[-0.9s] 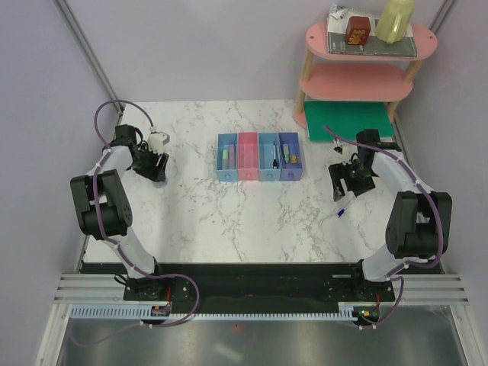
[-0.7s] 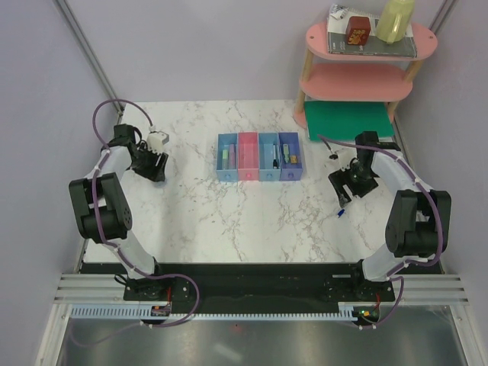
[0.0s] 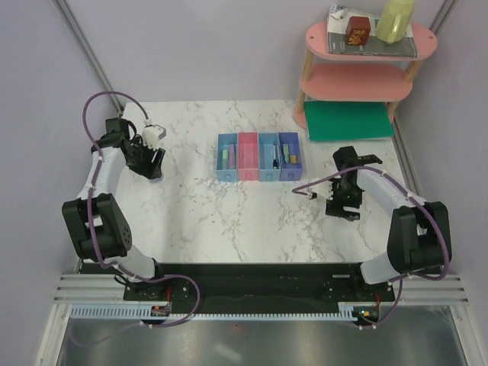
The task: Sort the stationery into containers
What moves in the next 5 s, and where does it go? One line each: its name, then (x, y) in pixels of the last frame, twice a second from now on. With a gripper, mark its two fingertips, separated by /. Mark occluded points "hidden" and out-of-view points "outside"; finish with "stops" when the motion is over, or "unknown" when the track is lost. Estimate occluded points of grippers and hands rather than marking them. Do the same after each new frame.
clear round tub of paper clips: (155, 174) (155, 174) (155, 174) (217, 146) hidden hidden hidden hidden hidden (248, 153) (248, 153)
white pen with blue cap: (345, 207) (345, 207) (345, 207) (345, 207) (344, 207) (344, 207) (343, 207) (345, 207) (342, 202) (338, 191) (313, 164)
robot's left gripper: (147, 168)/(160, 175) (147, 167)/(160, 175) (148, 166)/(161, 174) (209, 135)/(218, 149) (243, 136)/(250, 149) (250, 139)/(256, 152) (248, 143)/(254, 155) (248, 143)/(254, 156) (247, 145)/(254, 157) (244, 139)/(254, 157) (232, 125)/(245, 146)
robot's right gripper: (350, 219)/(351, 199) (343, 210)/(349, 190) (333, 207)/(350, 199) (331, 215)/(348, 213) (327, 211)/(345, 211) (326, 210)/(344, 211) (333, 211)/(344, 211) (342, 211)/(343, 211) (339, 206)/(340, 206) (337, 196)/(338, 196) (314, 166)/(315, 166)

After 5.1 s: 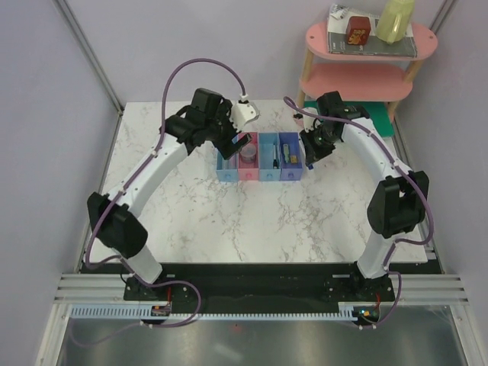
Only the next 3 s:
white pen with blue cap: (310, 160) (277, 157) (267, 159) stops
robot's left gripper: (228, 128)/(241, 150) (195, 170)/(208, 195) (192, 171)/(205, 196) (193, 170)/(206, 196) (195, 158)/(210, 183) (154, 151)/(178, 167) (152, 161)/(175, 175)
robot's right gripper: (308, 164)/(309, 163) (275, 159)/(276, 158) (265, 160)/(266, 160) (264, 164)/(270, 161) (275, 144)/(289, 128) (347, 165)/(371, 145) (356, 170)/(383, 150)

